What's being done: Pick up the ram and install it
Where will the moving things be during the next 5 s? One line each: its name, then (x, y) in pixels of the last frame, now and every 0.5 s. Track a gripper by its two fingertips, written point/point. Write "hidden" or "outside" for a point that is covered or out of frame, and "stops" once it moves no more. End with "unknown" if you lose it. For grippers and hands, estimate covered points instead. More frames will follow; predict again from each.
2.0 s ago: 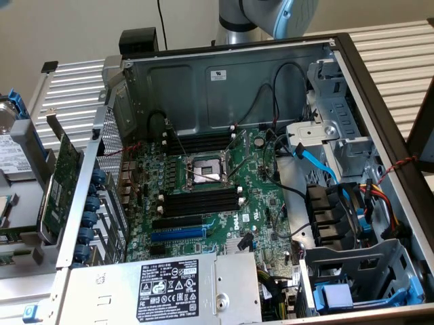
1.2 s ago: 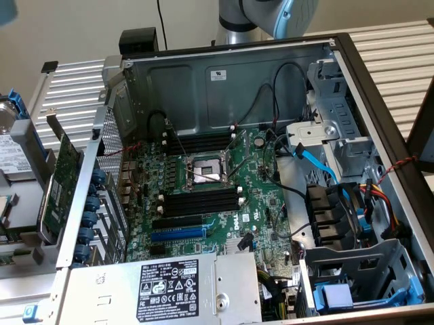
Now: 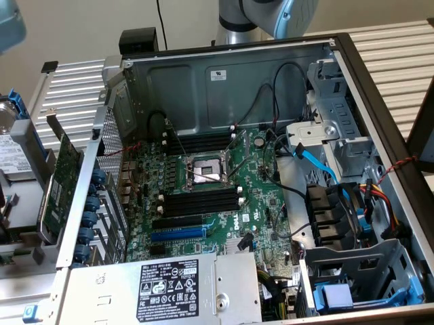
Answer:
green RAM stick: (11, 257) (11, 257) (11, 257) (11, 257) (11, 257) (8, 245) (5, 230) (6, 218) (6, 205) (6, 192) (8, 178)

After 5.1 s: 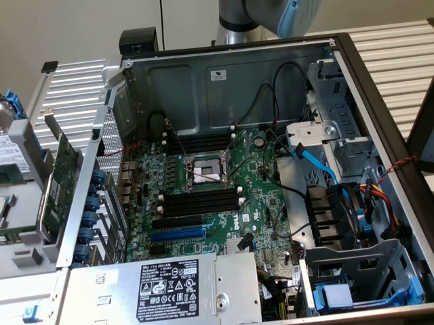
green RAM stick: (8, 175) (9, 160) (11, 146) (14, 134) (18, 123) (24, 120) (34, 117) (46, 114) (64, 112) (82, 110) (101, 108)
black robot gripper: outside outside outside outside (0, 122)/(1, 116) (17, 119)/(18, 114) (35, 116)/(36, 111) (55, 113)/(56, 108) (75, 110)/(76, 105) (95, 108)/(96, 103) (114, 105)/(115, 100)

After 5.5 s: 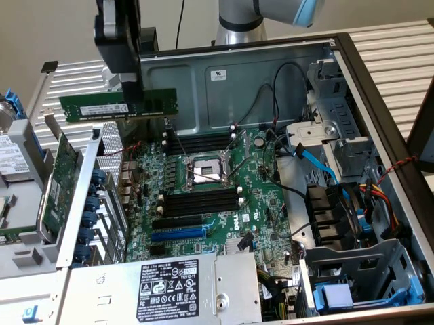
green RAM stick: (119, 106) (139, 104) (152, 99) (161, 92) (164, 85) (166, 78) (172, 76) (177, 73) (182, 71) (187, 69) (188, 69)
black robot gripper: (134, 103)/(135, 98) (154, 101)/(154, 97) (167, 97)/(167, 92) (176, 90)/(176, 85) (178, 82)/(178, 77) (180, 75)/(180, 70) (185, 72)/(185, 68) (190, 70)/(190, 65) (195, 68)/(195, 63) (199, 66)/(199, 62) (200, 66)/(200, 62)

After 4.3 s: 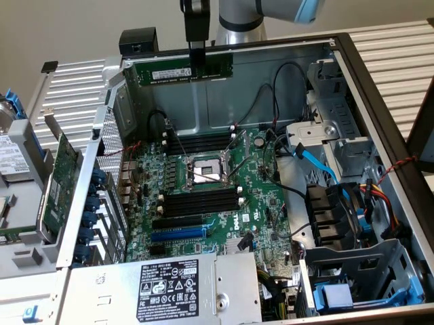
green RAM stick: (185, 70) (187, 69) (188, 68) (188, 70) (189, 74) (190, 82) (190, 85) (191, 89) (192, 94) (192, 100) (193, 106)
black robot gripper: (198, 66)/(198, 62) (200, 66)/(200, 62) (201, 66)/(201, 62) (201, 68)/(201, 63) (201, 72)/(201, 67) (202, 80)/(202, 75) (203, 83)/(203, 78) (203, 87)/(203, 82) (203, 92)/(203, 87) (204, 98)/(204, 93) (204, 104)/(204, 100)

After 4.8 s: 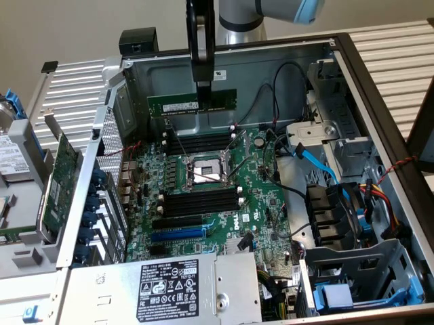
green RAM stick: (193, 104) (193, 110) (194, 116) (195, 123) (195, 129) (196, 135) (196, 141) (197, 146) (197, 150) (197, 154) (198, 157)
black robot gripper: (204, 101)/(204, 97) (205, 108)/(205, 104) (205, 114)/(205, 110) (206, 120)/(206, 116) (207, 126)/(207, 122) (207, 133)/(207, 129) (208, 138)/(208, 134) (208, 143)/(208, 139) (209, 148)/(209, 143) (209, 152)/(209, 148) (209, 155)/(209, 151)

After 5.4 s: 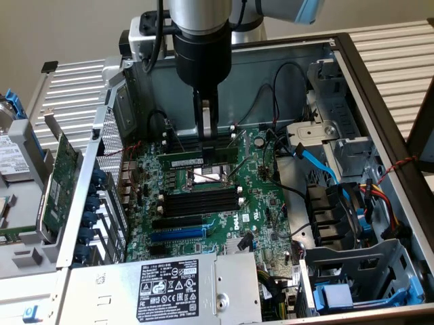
green RAM stick: (198, 160) (198, 161) (198, 162) (198, 164) (199, 165) (199, 167) (199, 170) (199, 174) (199, 177) (199, 179) (199, 180)
black robot gripper: (209, 158)/(209, 154) (209, 159)/(209, 155) (209, 160)/(209, 156) (209, 161)/(209, 157) (209, 162)/(209, 158) (209, 164)/(209, 160) (209, 167)/(209, 163) (209, 172)/(209, 168) (209, 174)/(209, 170) (209, 176)/(209, 172) (209, 178)/(209, 174)

